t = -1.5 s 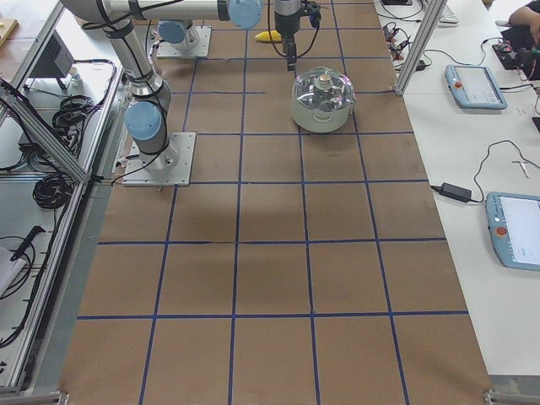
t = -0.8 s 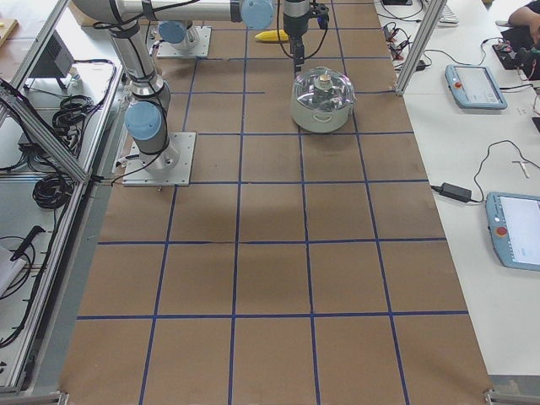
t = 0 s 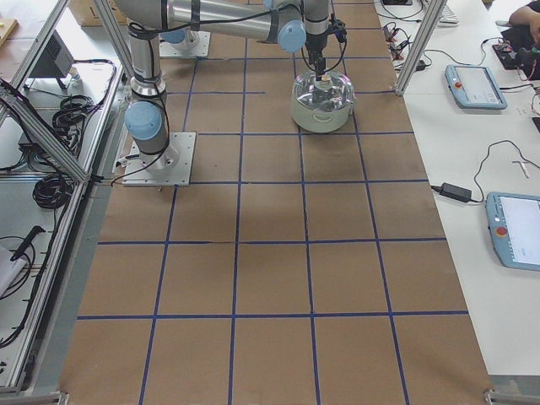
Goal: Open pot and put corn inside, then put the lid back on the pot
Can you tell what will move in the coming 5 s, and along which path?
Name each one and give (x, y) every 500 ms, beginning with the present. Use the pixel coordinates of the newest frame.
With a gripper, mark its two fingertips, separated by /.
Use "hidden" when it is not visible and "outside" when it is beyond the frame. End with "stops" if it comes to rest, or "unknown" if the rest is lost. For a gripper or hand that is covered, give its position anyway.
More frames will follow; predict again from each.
glass pot lid: (324, 88) (324, 88) (324, 88) (324, 88) (322, 83) (320, 78) (311, 75) (295, 74) (280, 73) stops
robot's left gripper: outside outside outside outside outside outside outside (285, 4)/(286, 14) (280, 24)/(280, 33) (279, 34)/(279, 42) (279, 39)/(279, 43)
robot's right gripper: (312, 66)/(318, 81) (319, 69)/(326, 84) (322, 72)/(328, 86) (323, 74)/(329, 87) (324, 77)/(328, 86) (322, 75)/(326, 83) (314, 56)/(318, 64) (293, 53)/(296, 62) (282, 59)/(285, 68) stops

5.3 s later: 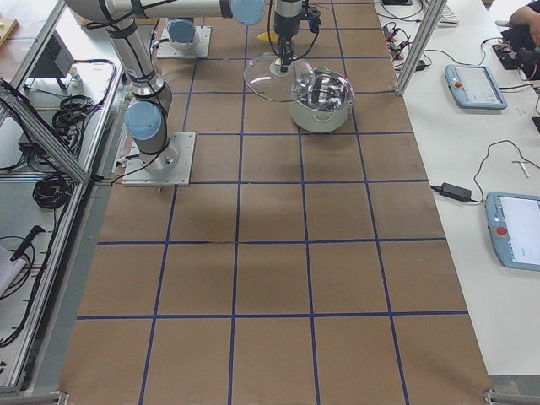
glass pot lid: (279, 78) (277, 79) (275, 80) (274, 81) (272, 82) (272, 81) (277, 81) (299, 81) (321, 80) (322, 82) (322, 84)
yellow corn cob: (276, 36) (292, 44) (308, 53) (318, 60) (324, 66) (323, 84) (319, 104) stops
robot's left gripper: (282, 39)/(282, 42) (292, 43)/(293, 46) (312, 51)/(312, 54) (326, 64)/(326, 68) (332, 69)/(332, 72) (333, 62)/(333, 73) (332, 37)/(333, 48) (312, 4)/(314, 15) outside outside outside
robot's right gripper: (282, 63)/(284, 72) (281, 66)/(283, 75) (279, 66)/(281, 75) (276, 67)/(277, 77) (275, 68)/(277, 77) (275, 68)/(277, 77) (281, 68)/(283, 78) (306, 70)/(309, 79) (322, 68)/(325, 76) (326, 72)/(330, 80) (323, 75)/(327, 83)

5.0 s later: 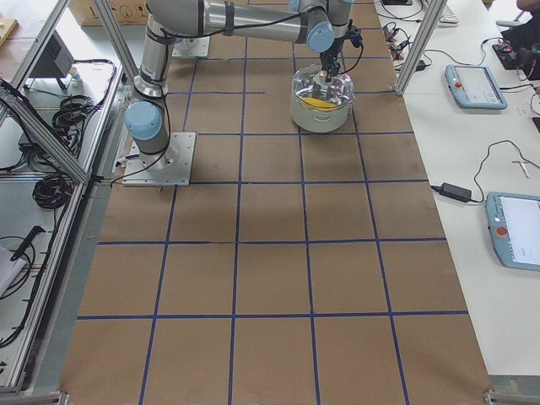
robot's right gripper: (323, 75)/(327, 83) (321, 76)/(326, 84) (322, 76)/(326, 84) (323, 76)/(327, 84) (323, 71)/(330, 84) (317, 66)/(324, 80) (305, 62)/(311, 78) (296, 55)/(301, 71) (293, 57)/(297, 73) (291, 58)/(296, 74) (300, 54)/(305, 71)

